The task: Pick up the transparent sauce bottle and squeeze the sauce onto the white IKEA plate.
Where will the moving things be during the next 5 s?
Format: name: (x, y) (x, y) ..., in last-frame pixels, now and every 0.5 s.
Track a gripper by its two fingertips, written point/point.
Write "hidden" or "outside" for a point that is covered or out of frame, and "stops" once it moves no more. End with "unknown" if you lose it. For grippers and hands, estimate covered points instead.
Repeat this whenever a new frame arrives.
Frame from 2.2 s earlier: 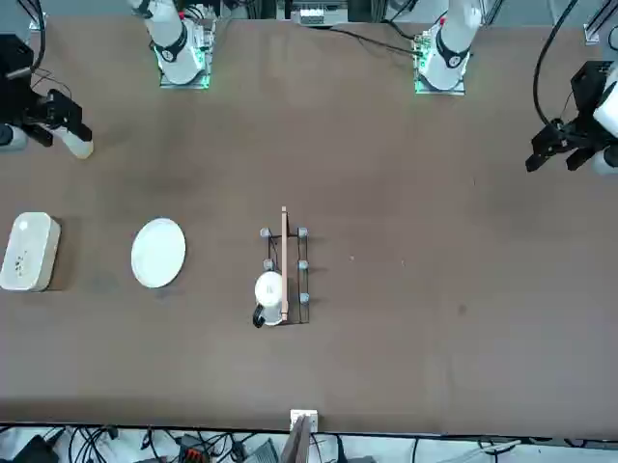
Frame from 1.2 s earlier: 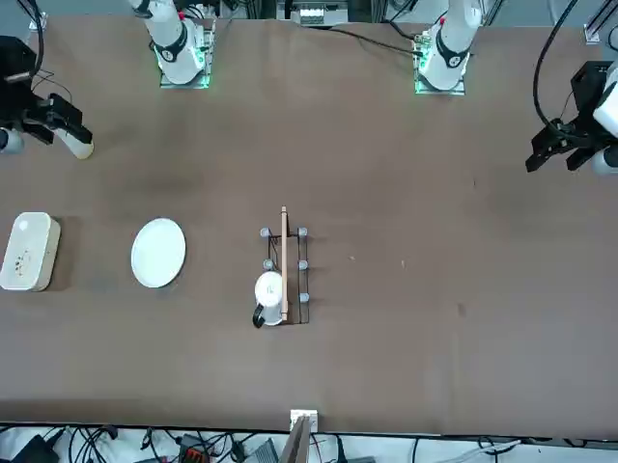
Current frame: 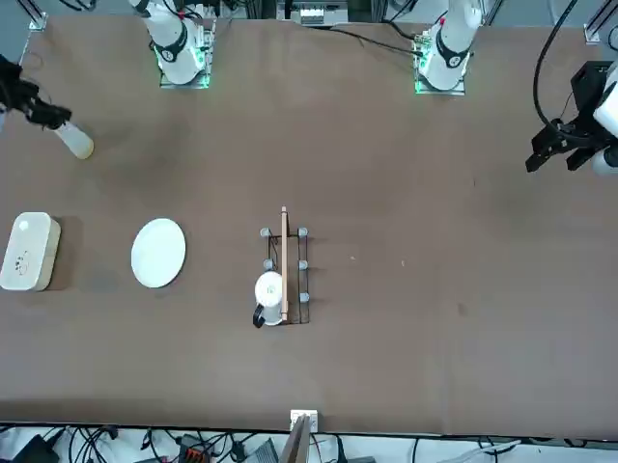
left gripper: (71, 115)/(56, 126) (82, 158)/(69, 173) (98, 164)/(88, 187) (98, 155)/(84, 182) (90, 140)/(74, 169) (79, 125)/(62, 155) (73, 120)/(56, 150) (70, 117)/(55, 145) (70, 112)/(54, 139) (66, 110)/(51, 134) (59, 113)/(47, 134)

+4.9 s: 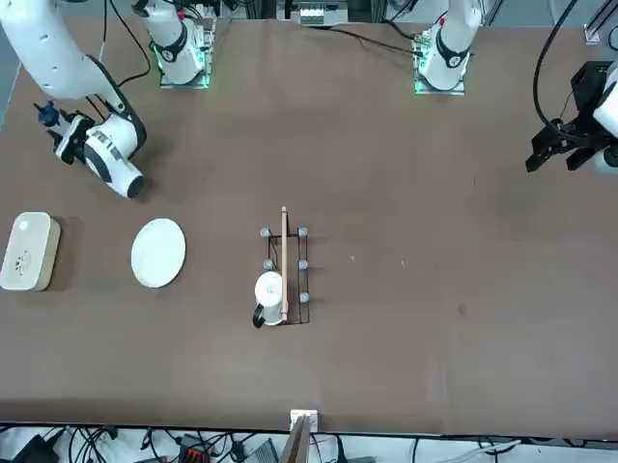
transparent sauce bottle with blue cap: (67, 132) (63, 146) (64, 169) (83, 189) (113, 201) (142, 213) (163, 219) (180, 222) (187, 224) (190, 227) (191, 234)
left gripper: (61, 111)/(48, 131) (55, 126)/(44, 146) (56, 152)/(44, 172) (75, 176)/(64, 195) (107, 190)/(98, 209) (139, 204)/(132, 222) (161, 210)/(159, 229) (179, 212)/(183, 234) (186, 215)/(192, 237) (189, 219)/(196, 240) (188, 225)/(196, 246)

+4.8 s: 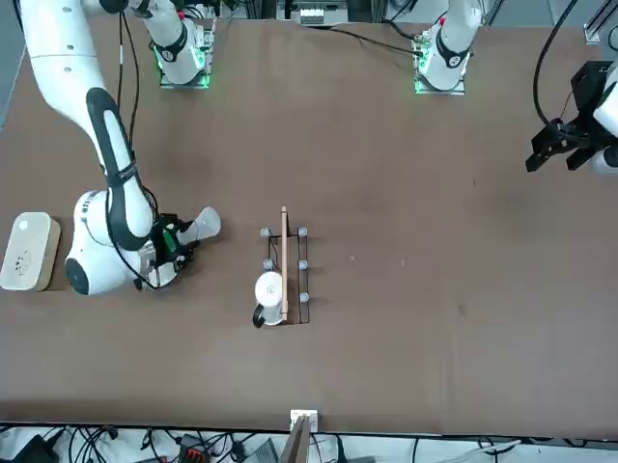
transparent sauce bottle with blue cap: (192, 231) (189, 237) (186, 247) (173, 254) (163, 248) (158, 242) (154, 237) (159, 227) (171, 223) (178, 231) (178, 243)
left gripper: (190, 222)/(198, 243) (186, 228)/(195, 249) (181, 238)/(189, 258) (169, 244)/(178, 265) (160, 239)/(171, 260) (156, 231)/(167, 252) (151, 226)/(162, 248) (155, 216)/(166, 238) (167, 213)/(178, 234) (175, 221)/(184, 242) (175, 233)/(183, 255)

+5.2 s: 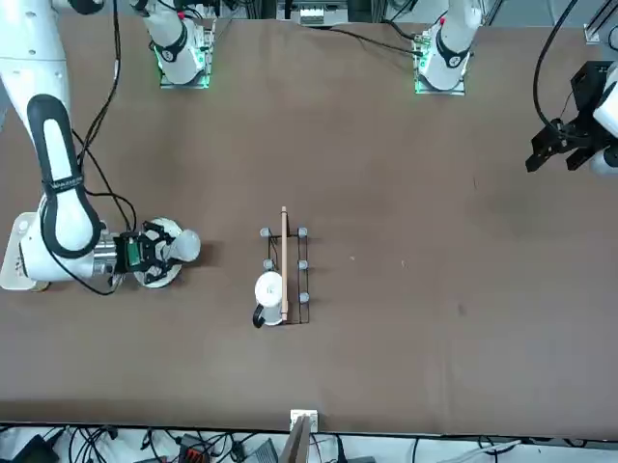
transparent sauce bottle with blue cap: (176, 250) (159, 255) (155, 242) (163, 240) (171, 237) (179, 234) (167, 234) (139, 223) (116, 210) (97, 194) (80, 173)
left gripper: (173, 239)/(181, 261) (154, 245)/(163, 268) (149, 232)/(160, 255) (156, 231)/(166, 253) (164, 229)/(171, 251) (171, 227)/(177, 249) (161, 223)/(164, 246) (127, 211)/(124, 232) (102, 196)/(96, 217) (87, 177)/(78, 199) (72, 155)/(60, 176)

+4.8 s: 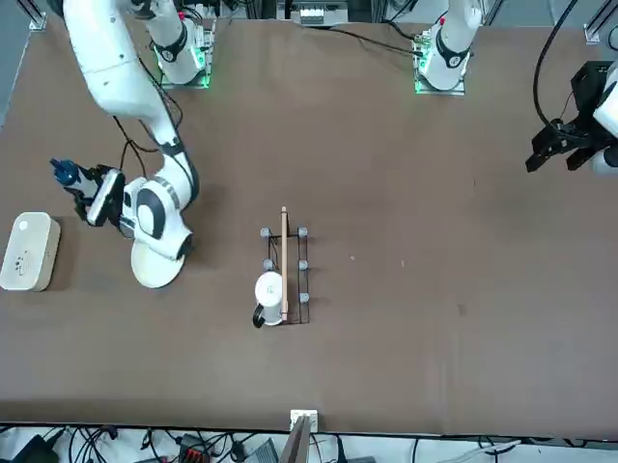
transparent sauce bottle with blue cap: (88, 186) (72, 160) (59, 136) (55, 122) (57, 120) (59, 120) (61, 121) (66, 117) stops
left gripper: (79, 167)/(68, 189) (65, 142)/(53, 162) (53, 119)/(41, 137) (51, 104)/(39, 122) (54, 101)/(42, 119) (56, 102)/(44, 119) (58, 102)/(46, 120) (64, 99)/(48, 120) (67, 98)/(49, 122) (71, 100)/(54, 125) (78, 108)/(62, 134)

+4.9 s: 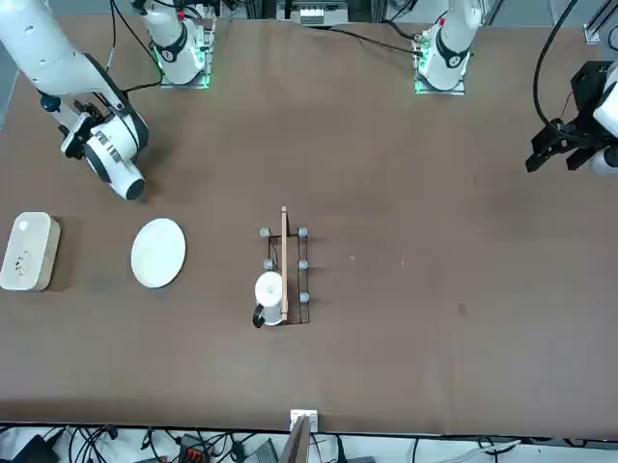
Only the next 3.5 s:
left gripper: (75, 101)/(60, 127) (84, 127)/(67, 156) (97, 154)/(80, 182) (114, 182)/(100, 207) (131, 211)/(120, 232) (136, 216)/(126, 233) (117, 193)/(110, 204) (78, 160)/(76, 169)

